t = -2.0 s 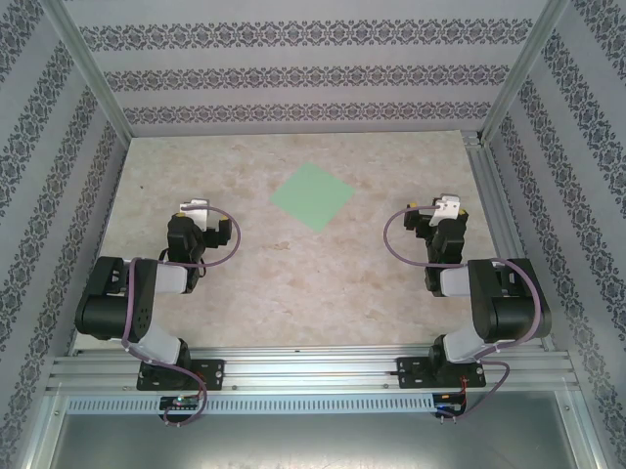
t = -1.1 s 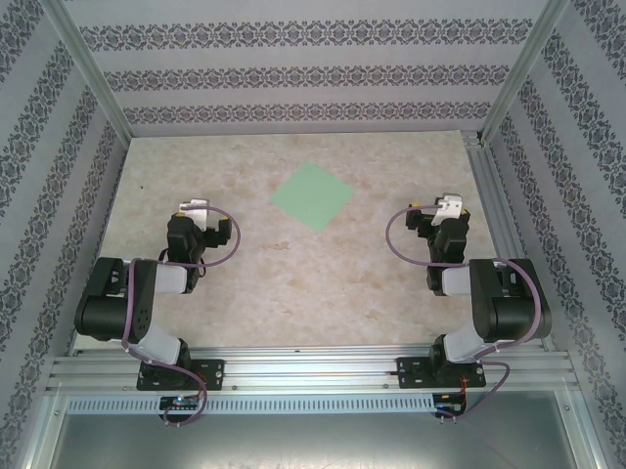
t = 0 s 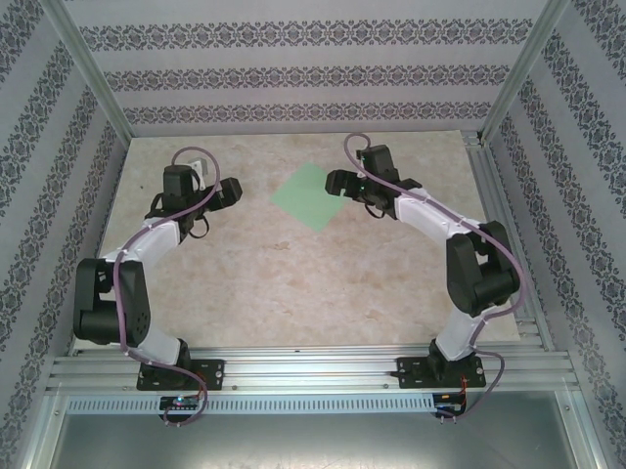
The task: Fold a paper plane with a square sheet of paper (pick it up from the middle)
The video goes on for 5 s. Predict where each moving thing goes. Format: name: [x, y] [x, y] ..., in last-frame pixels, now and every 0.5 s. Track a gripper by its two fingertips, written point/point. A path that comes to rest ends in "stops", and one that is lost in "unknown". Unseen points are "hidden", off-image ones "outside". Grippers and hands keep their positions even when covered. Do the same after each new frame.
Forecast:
green square paper sheet: [312, 196] [312, 196] [315, 202] [317, 208] [322, 219] [327, 232] [331, 239] stops
robot's left gripper: [209, 196]/[236, 187] [235, 200]/[261, 191] [235, 201]/[261, 191] [235, 203]/[261, 192] [235, 205]/[261, 195] [267, 208]/[290, 202] [289, 225]/[311, 222] [290, 230]/[311, 228] [292, 243]/[313, 241] [294, 258]/[315, 254] [271, 244]/[296, 240]
robot's right gripper: [330, 184]/[357, 190] [286, 177]/[309, 184] [282, 189]/[305, 196] [291, 210]/[315, 216] [304, 259]/[330, 259] [348, 235]/[374, 244] [349, 240]/[369, 252] [342, 229]/[363, 241] [338, 222]/[359, 233] [327, 213]/[349, 220] [323, 217]/[350, 222]

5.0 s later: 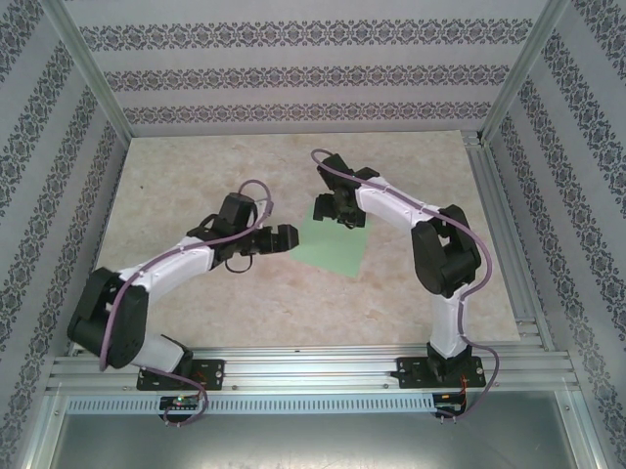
robot's left gripper: [272, 245]/[297, 241] [233, 231]/[260, 219] stops
robot's right gripper: [323, 217]/[351, 222] [321, 233]/[350, 240] [315, 237]/[343, 245] [319, 239]/[341, 245] [321, 239]/[339, 244] [311, 227]/[341, 234] [312, 234]/[341, 240] [316, 235]/[339, 240] [319, 236]/[336, 239] [320, 249]/[339, 246] [303, 238]/[335, 242]

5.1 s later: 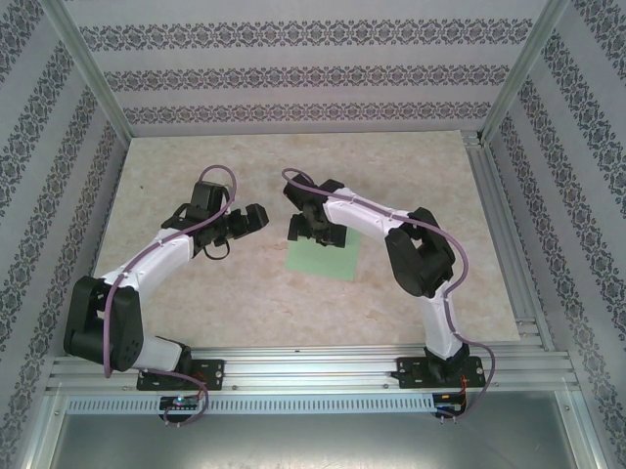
green square paper sheet: [324, 245] [323, 245] [321, 245] [320, 243] [323, 239] [323, 239] [323, 239] [319, 237] [307, 231] [318, 234] [333, 240]
robot's left gripper: [236, 232]/[263, 220] [236, 233]/[264, 221] [236, 234]/[264, 221] [236, 234]/[264, 221] [237, 233]/[264, 220] [237, 234]/[264, 221] [237, 234]/[264, 221] [237, 234]/[264, 221] [237, 233]/[264, 220] [242, 232]/[268, 219] [260, 228]/[285, 216]
robot's right gripper: [301, 238]/[333, 244] [305, 245]/[334, 251] [311, 246]/[333, 250] [314, 247]/[330, 249] [324, 238]/[342, 235] [304, 238]/[334, 232] [306, 240]/[331, 236] [310, 239]/[327, 236] [300, 226]/[317, 226] [321, 234]/[336, 240] [334, 237]/[352, 245]

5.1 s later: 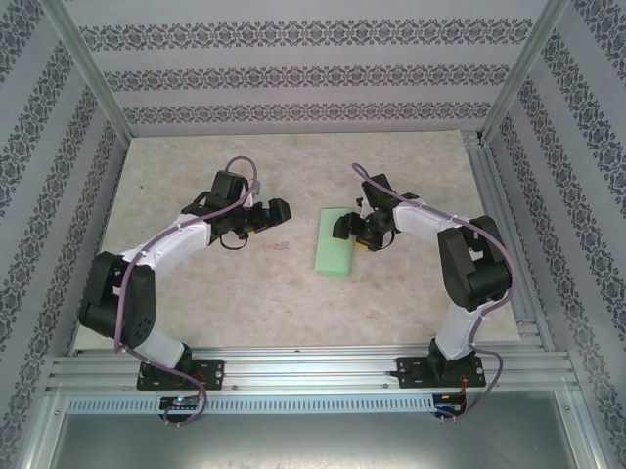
robot's left gripper: [263, 228]/[289, 216] [288, 225]/[306, 218] [302, 223]/[313, 219] [308, 225]/[317, 221] [315, 225]/[322, 222] [318, 225]/[325, 222] [321, 225]/[327, 222] stops
robot's right gripper: [336, 237]/[355, 245] [347, 240]/[368, 248] [352, 244]/[373, 251] [348, 244]/[369, 251] [346, 241]/[369, 249] [345, 242]/[368, 249] [345, 242]/[368, 249] [345, 243]/[368, 249] [338, 242]/[360, 248] [343, 241]/[366, 247] [344, 245]/[367, 251]

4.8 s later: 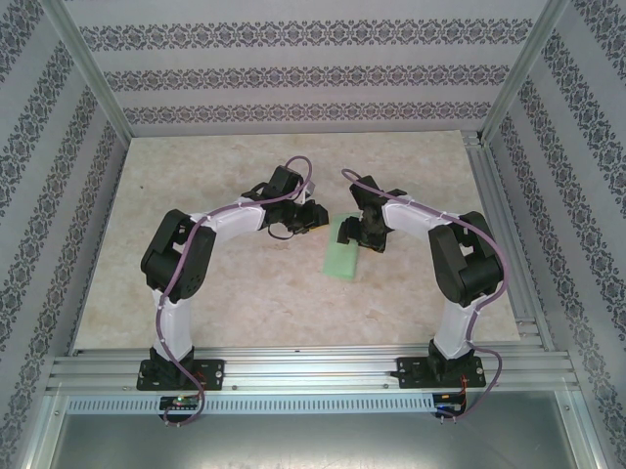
robot's left gripper: [323, 226]/[329, 223] [324, 224]/[330, 222] [325, 225]/[330, 222] [330, 229]/[334, 227] [333, 234]/[336, 233] stops
robot's right gripper: [344, 243]/[367, 249] [344, 244]/[367, 250] [344, 243]/[367, 250] [344, 244]/[367, 250] [344, 244]/[367, 250] [344, 244]/[367, 250] [345, 234]/[368, 241] [342, 232]/[347, 236] [343, 247]/[349, 251] [344, 244]/[351, 248] [346, 255]/[352, 259]

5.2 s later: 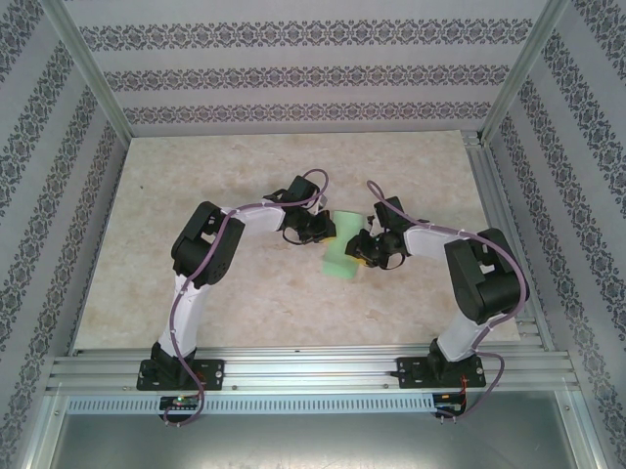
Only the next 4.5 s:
robot's right gripper: [346, 255]/[353, 259] [343, 263]/[349, 267] [342, 259]/[349, 264] [340, 268]/[346, 272] [341, 270]/[348, 275] [346, 248]/[353, 253] [349, 245]/[355, 250] [347, 227]/[354, 232] [349, 234]/[356, 240] [350, 225]/[356, 230]

